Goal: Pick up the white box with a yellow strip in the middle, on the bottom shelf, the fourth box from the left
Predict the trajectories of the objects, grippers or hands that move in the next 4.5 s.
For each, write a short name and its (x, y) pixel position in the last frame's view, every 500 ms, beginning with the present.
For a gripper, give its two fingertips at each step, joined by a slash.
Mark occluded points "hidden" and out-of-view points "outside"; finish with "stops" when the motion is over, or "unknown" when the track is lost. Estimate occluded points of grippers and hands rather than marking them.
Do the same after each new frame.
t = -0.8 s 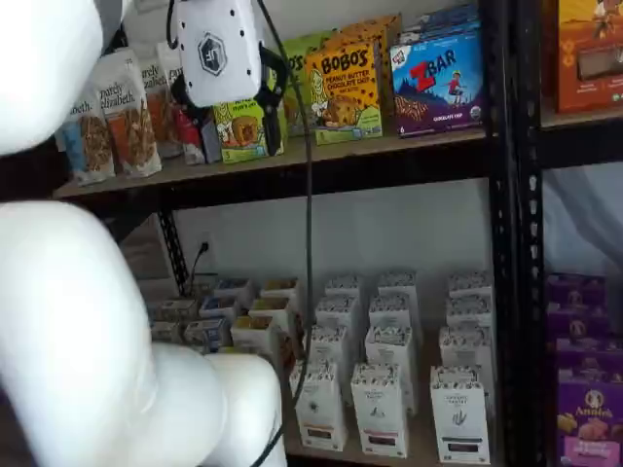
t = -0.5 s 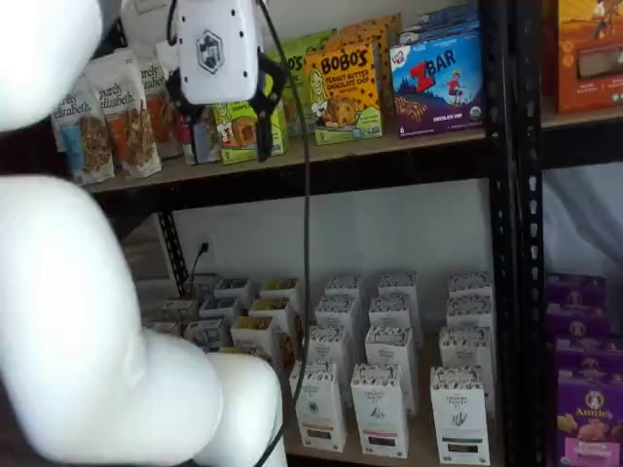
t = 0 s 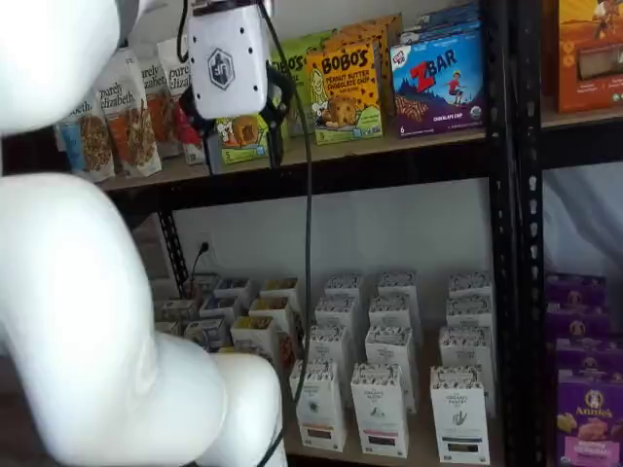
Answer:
gripper: (218, 160)/(274, 156) (224, 187)/(277, 184) (229, 224)/(279, 220) (230, 263)/(276, 261) (239, 292)/(282, 290) (248, 312)/(289, 312) (255, 330)/(295, 330) (261, 349)/(298, 350) (266, 360)/(301, 360) (274, 359)/(307, 360)

